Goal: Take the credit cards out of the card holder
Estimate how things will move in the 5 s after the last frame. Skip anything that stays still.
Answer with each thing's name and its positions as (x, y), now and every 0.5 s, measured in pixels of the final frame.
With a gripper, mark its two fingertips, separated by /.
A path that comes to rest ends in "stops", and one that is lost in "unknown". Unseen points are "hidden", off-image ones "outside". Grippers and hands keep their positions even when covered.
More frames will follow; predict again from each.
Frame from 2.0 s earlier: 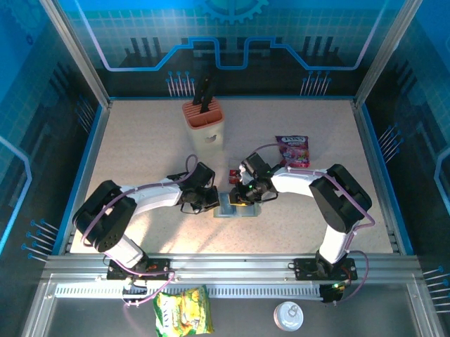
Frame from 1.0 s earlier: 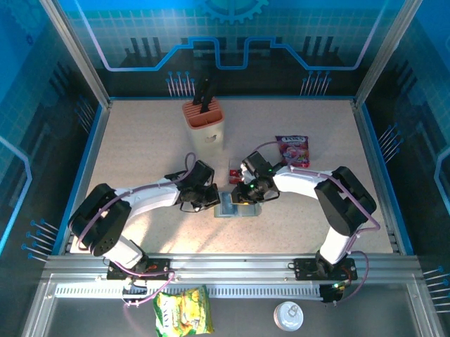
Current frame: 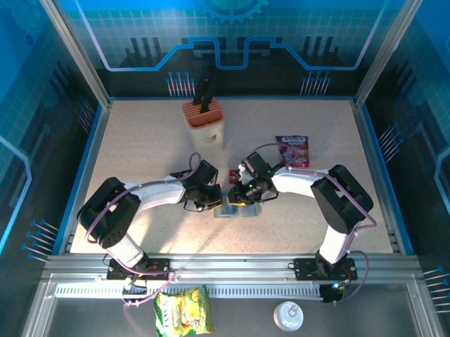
first blue credit card: (227, 204) (228, 204) (228, 204) (228, 204) (229, 204) (229, 204) (229, 204) (232, 201) (241, 196) (245, 182) (247, 168)
robot's right gripper: (230, 203)/(234, 203) (232, 204)/(237, 204) (232, 203)/(237, 203) (234, 200)/(238, 201) (236, 200)/(240, 201) (235, 202)/(239, 203) (235, 203)/(238, 204) (237, 202)/(238, 202) (247, 198)/(247, 198) (251, 179)/(251, 179) (251, 166)/(251, 166)

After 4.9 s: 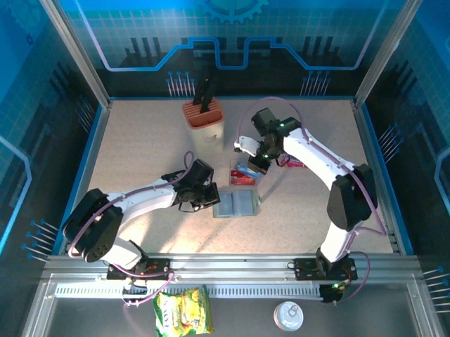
first blue credit card: (247, 170) (244, 160) (244, 163) (245, 165) (245, 165) (244, 165) hidden hidden hidden (243, 157) (243, 157)
robot's right gripper: (251, 168)/(251, 168) (248, 157)/(248, 157) (248, 157)/(248, 157) (246, 155)/(247, 151) (250, 162)/(253, 160) (235, 186)/(247, 183) (237, 184)/(252, 182) (237, 177)/(250, 176) (235, 176)/(248, 177) (228, 189)/(237, 189) (222, 194)/(230, 195)

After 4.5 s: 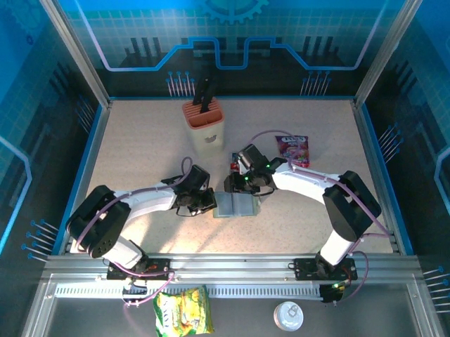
robot's left gripper: (214, 207)/(214, 207) (215, 209)/(215, 209) (214, 208)/(214, 208) (213, 208)/(213, 208) (213, 208)/(213, 208) (213, 208)/(213, 208) (220, 202)/(221, 201) (221, 203)/(226, 200) (222, 204)/(226, 201) (224, 202)/(227, 200) (236, 196)/(239, 195)
robot's right gripper: (227, 189)/(237, 189) (222, 194)/(230, 195) (221, 198)/(228, 199) (222, 202)/(228, 203) (225, 204)/(232, 205) (229, 202)/(235, 203) (230, 203)/(236, 204) (231, 202)/(235, 204) (231, 202)/(236, 204) (232, 201)/(236, 203) (243, 190)/(248, 191)

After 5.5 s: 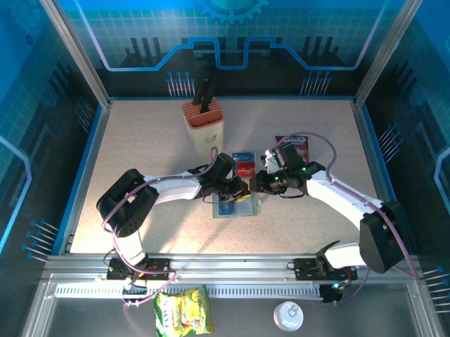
robot's left gripper: (247, 197)/(250, 195) (246, 197)/(249, 196) (226, 200)/(228, 199) (219, 203)/(219, 203) stops
robot's right gripper: (250, 188)/(255, 189) (250, 188)/(255, 189) (241, 194)/(246, 195) (233, 199)/(238, 200) (231, 201)/(236, 201) (229, 202)/(233, 202) (228, 203)/(233, 204) (226, 203)/(231, 204) (229, 203)/(234, 204) (231, 203)/(237, 203) (232, 200)/(237, 201)

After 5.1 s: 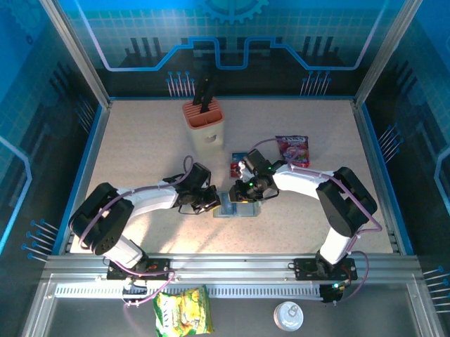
second blue credit card: (227, 204) (227, 204) (227, 204) (227, 204) (227, 204) (227, 204) (227, 204) (227, 204) (228, 204) (230, 203) (235, 200)
robot's right gripper: (232, 201)/(237, 201) (230, 201)/(236, 201) (227, 203)/(233, 204) (229, 203)/(235, 204) (231, 200)/(236, 201) (233, 202)/(239, 202) (234, 203)/(239, 204) (232, 203)/(237, 204) (234, 204)/(236, 205) (237, 204)/(238, 204) (241, 201)/(241, 201)

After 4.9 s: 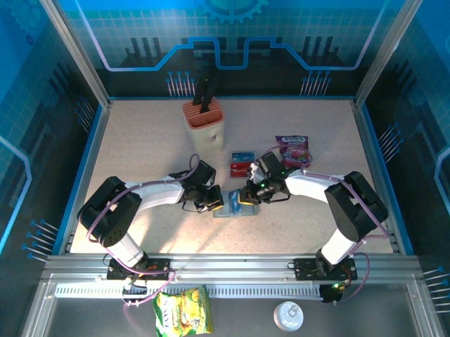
second blue credit card: (234, 201) (240, 194) (249, 184) (249, 164) (243, 150) (242, 155) stops
robot's left gripper: (221, 206)/(221, 206) (222, 204)/(222, 204) (221, 199)/(221, 199) (215, 201)/(215, 201) (214, 201)/(215, 201) (213, 201)/(214, 201) (213, 201)/(213, 201) (212, 203)/(212, 203) (214, 204)/(214, 204) stops
robot's right gripper: (240, 201)/(240, 201) (246, 194)/(246, 195) (254, 183)/(254, 183) (253, 163)/(253, 163) (246, 150)/(246, 150) (247, 155)/(247, 155) (247, 156)/(248, 152) (247, 156)/(249, 153) (242, 177)/(245, 176) (231, 191)/(234, 191) (225, 197)/(228, 198)

